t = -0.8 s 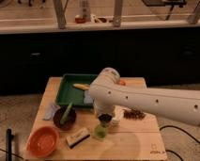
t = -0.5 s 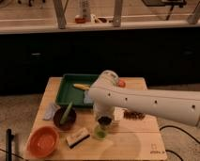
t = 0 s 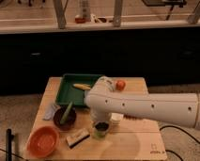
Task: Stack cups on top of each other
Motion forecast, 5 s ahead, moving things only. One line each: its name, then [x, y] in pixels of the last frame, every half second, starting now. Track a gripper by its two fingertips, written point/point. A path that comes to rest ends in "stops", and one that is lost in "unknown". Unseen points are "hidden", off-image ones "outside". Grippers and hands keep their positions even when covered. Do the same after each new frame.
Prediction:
robot's right gripper: [101, 127]/[100, 127] [100, 127]/[98, 128] [107, 127]/[92, 129] [112, 125]/[88, 129] [111, 126]/[87, 130] [111, 126]/[87, 130] [111, 126]/[87, 130] [111, 125]/[87, 129] [111, 123]/[87, 127] stops

